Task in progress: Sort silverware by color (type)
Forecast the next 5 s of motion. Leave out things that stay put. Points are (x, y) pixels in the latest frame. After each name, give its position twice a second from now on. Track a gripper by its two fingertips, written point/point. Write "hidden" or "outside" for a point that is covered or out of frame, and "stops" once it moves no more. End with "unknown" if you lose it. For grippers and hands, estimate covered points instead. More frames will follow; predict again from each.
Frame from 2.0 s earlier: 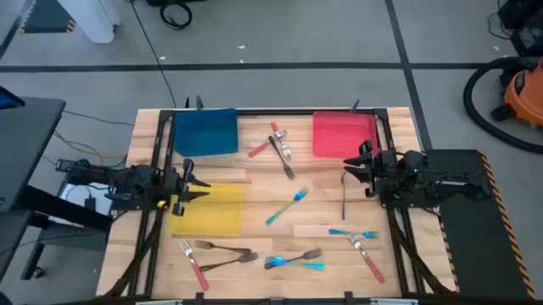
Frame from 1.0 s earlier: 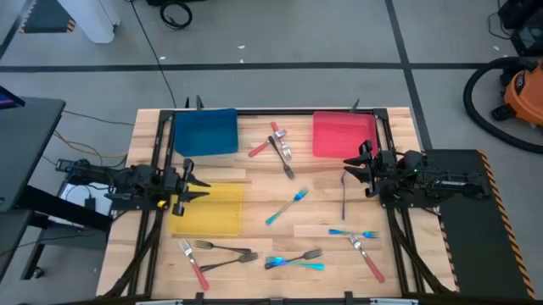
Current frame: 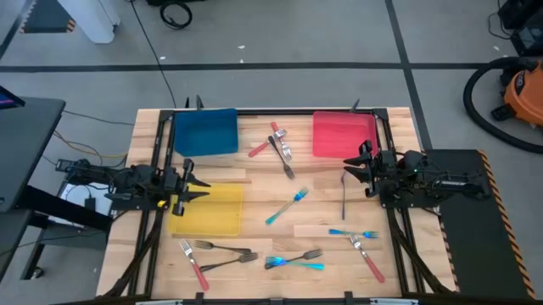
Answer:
robot's left gripper: (210, 187)/(209, 193) (209, 185)/(208, 192) (210, 184)/(209, 190) (210, 177)/(210, 183) (210, 177)/(210, 183) (210, 177)/(210, 183) (210, 177)/(210, 183) (210, 176)/(210, 183) (207, 168)/(208, 175) (199, 150)/(201, 156) (194, 148)/(196, 153)
robot's right gripper: (344, 167)/(343, 161) (344, 167)/(343, 161) (346, 162)/(346, 156) (349, 166)/(347, 160) (351, 169)/(348, 163) (351, 171)/(349, 165) (351, 163)/(350, 157) (353, 159)/(352, 153) (344, 163)/(344, 155) (346, 153)/(347, 144) (339, 150)/(343, 146)

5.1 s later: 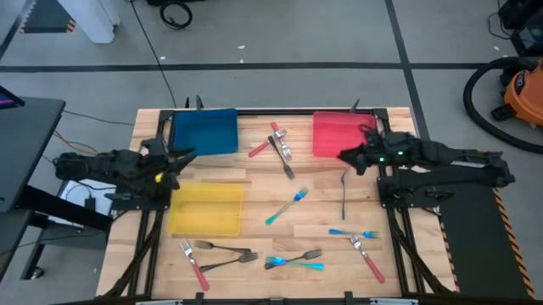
iridescent blue fork: (344, 195) (344, 195) (344, 195) (344, 195) (343, 194) (343, 179) (345, 133) (348, 134) (346, 140) (342, 144) (339, 145)
robot's left gripper: (196, 150)/(198, 155) (208, 158)/(211, 164) (213, 159)/(215, 164) (213, 159)/(215, 164) (213, 159)/(215, 164) (213, 159)/(215, 164) (213, 159)/(215, 164) (213, 159)/(215, 164) (213, 159)/(215, 164) (213, 159)/(215, 165) (216, 163)/(218, 168)
robot's right gripper: (335, 159)/(338, 155) (336, 183)/(343, 182) (341, 185)/(350, 183) (340, 188)/(348, 185) (344, 187)/(344, 187) (332, 174)/(332, 174) (333, 125)/(333, 124) (343, 130)/(343, 130) (340, 135)/(341, 134) (340, 134)/(342, 131) (331, 128)/(333, 124)

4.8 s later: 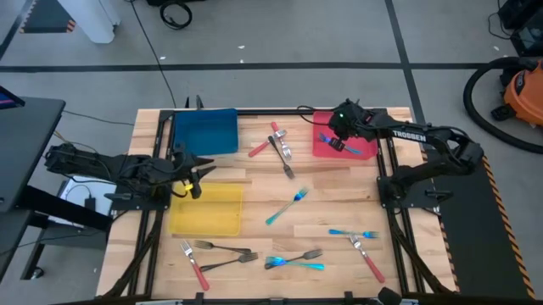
robot's left gripper: (214, 161)/(217, 166) (222, 170)/(223, 177) (237, 187)/(237, 193) (247, 197)/(246, 203) (230, 222)/(228, 228) (219, 241)/(217, 247) (220, 243)/(220, 249) (221, 248)/(220, 254) (218, 245)/(218, 251) (219, 254)/(218, 260) (220, 253)/(220, 259)
robot's right gripper: (336, 129)/(339, 126) (322, 127)/(324, 123) (318, 125)/(321, 120) (318, 125)/(320, 120) (314, 132)/(316, 127) (310, 139)/(312, 135) stops

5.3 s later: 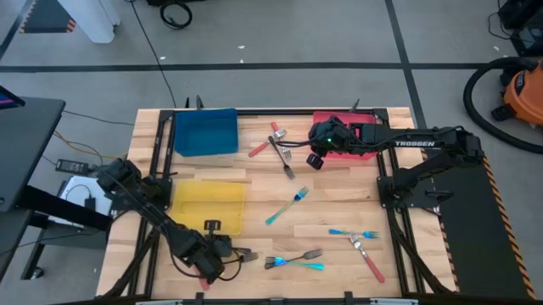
black fork: (222, 247) (222, 247) (223, 248) (221, 245) (216, 220) (212, 195) (210, 186) (212, 181) (213, 187) stops
robot's left gripper: (222, 247)/(222, 253) (223, 246)/(223, 252) (222, 250)/(222, 251) (218, 251)/(218, 252) (211, 219)/(211, 219) (216, 193)/(216, 193) (212, 187)/(212, 187) (213, 182)/(213, 182) (214, 188)/(214, 189) stops
robot's right gripper: (308, 144)/(310, 139) (307, 145)/(310, 141) (308, 147)/(310, 142) (308, 147)/(310, 143) (307, 151)/(310, 146) (317, 155)/(320, 150) (323, 144)/(326, 140) (330, 134)/(333, 130) (336, 124)/(340, 120) (329, 125)/(332, 121) (325, 129)/(328, 125)

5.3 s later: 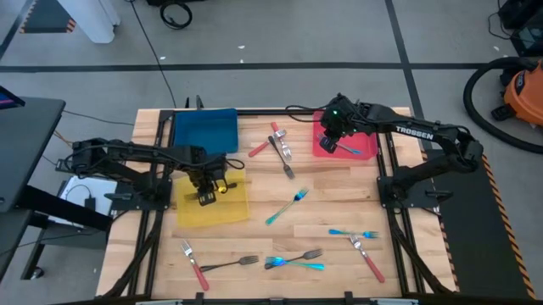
red-handled fork: (367, 259) (367, 259) (367, 259) (367, 259) (367, 259) (367, 259) (367, 259) (367, 259) (367, 259) (363, 253) (342, 223)
robot's right gripper: (324, 133)/(326, 129) (322, 138)/(324, 134) (318, 154)/(322, 148) (336, 181)/(341, 175) (345, 212)/(350, 205) (357, 239)/(363, 232) (362, 257)/(369, 250) (362, 256)/(368, 250) (361, 254)/(367, 249) (362, 251)/(363, 251) (350, 238)/(351, 238)

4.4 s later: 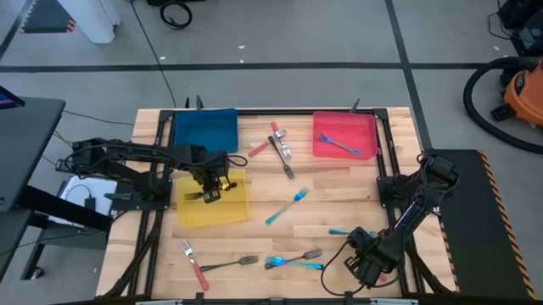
red-handled fork: (367, 259) (346, 229) (325, 199) (304, 169) (291, 153) (290, 141) (291, 139) (290, 138) stops
robot's left gripper: (216, 184)/(217, 189) (217, 186)/(219, 191) (231, 183)/(233, 188) (265, 158)/(266, 163) (273, 144)/(275, 149) (280, 136)/(282, 142) (286, 134)/(288, 140) (286, 128)/(288, 134) (285, 124)/(287, 128) stops
robot's right gripper: (362, 251)/(363, 251) (354, 243)/(355, 242) (331, 207)/(332, 206) (308, 170)/(309, 169) (291, 151)/(292, 150) (293, 140)/(294, 139) (293, 139)/(294, 138) (291, 140)/(292, 139) stops

